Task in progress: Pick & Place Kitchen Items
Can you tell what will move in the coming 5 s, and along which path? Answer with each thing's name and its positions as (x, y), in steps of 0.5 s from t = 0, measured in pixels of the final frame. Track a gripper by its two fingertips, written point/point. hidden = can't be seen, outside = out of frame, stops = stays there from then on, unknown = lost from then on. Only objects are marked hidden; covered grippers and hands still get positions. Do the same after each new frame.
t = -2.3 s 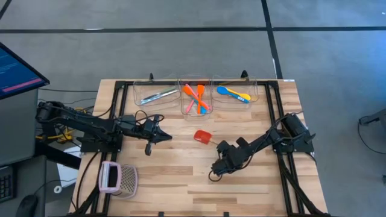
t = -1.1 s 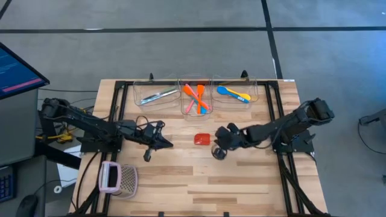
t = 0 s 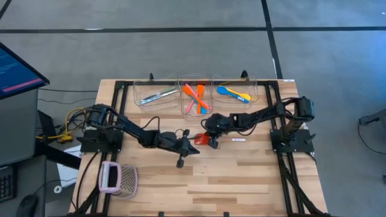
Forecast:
robot's left gripper: (199, 153)/(199, 153) (199, 153)/(199, 153) (199, 153)/(199, 153) (198, 150)/(198, 150) (200, 148)/(200, 149) (197, 146)/(197, 147) (196, 138)/(196, 144) (195, 135)/(195, 139) (197, 138)/(197, 141) stops
robot's right gripper: (204, 134)/(204, 134) (204, 134)/(204, 134) (205, 135)/(205, 135) (203, 136)/(203, 136) (204, 136)/(204, 136) (204, 136)/(204, 136) (202, 136)/(202, 136) (202, 136)/(202, 136) (202, 136)/(202, 136) (203, 137)/(203, 136) (220, 132)/(220, 132)

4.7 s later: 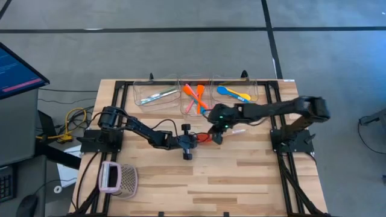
red spatula with wooden handle: (218, 135) (218, 132) (214, 121) (209, 115) (209, 116) (209, 116) (209, 116) (209, 116) (208, 115) (205, 111) (194, 87)
robot's left gripper: (198, 140)/(198, 141) (196, 135)/(196, 135) (190, 120)/(190, 120) (184, 118)/(184, 118) (185, 120)/(185, 120) (185, 120)/(185, 120) (185, 120)/(185, 120) (185, 119)/(185, 119) (186, 114)/(187, 116) (176, 103)/(178, 107) (168, 112)/(168, 113)
robot's right gripper: (208, 133)/(208, 133) (228, 131)/(228, 131) (232, 137)/(232, 137) (229, 135)/(229, 134) (222, 127)/(223, 120) (213, 120)/(214, 111) (213, 117)/(214, 112) (215, 114)/(215, 114) (215, 115)/(215, 115) (208, 117)/(208, 116) (197, 89)/(197, 89)

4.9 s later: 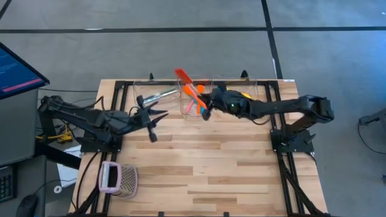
red spatula with wooden handle: (195, 90) (189, 74) (190, 81) (191, 87) (192, 91) stops
robot's left gripper: (168, 110)/(169, 112) (167, 113)/(167, 113) (166, 114)/(166, 114) (166, 116)/(166, 116) (165, 115)/(165, 115) (165, 115)/(165, 115) (168, 123)/(168, 123) (166, 120)/(166, 120) (148, 112)/(148, 112) (132, 110)/(132, 110) (133, 110)/(133, 110)
robot's right gripper: (198, 95)/(198, 95) (190, 79)/(190, 79) (191, 86)/(192, 85) (193, 93)/(193, 92) (191, 96)/(196, 91) (194, 95)/(196, 92) (183, 105)/(183, 105) (197, 106)/(197, 106) (228, 109)/(228, 108) (256, 109)/(256, 109) (266, 111)/(266, 111)

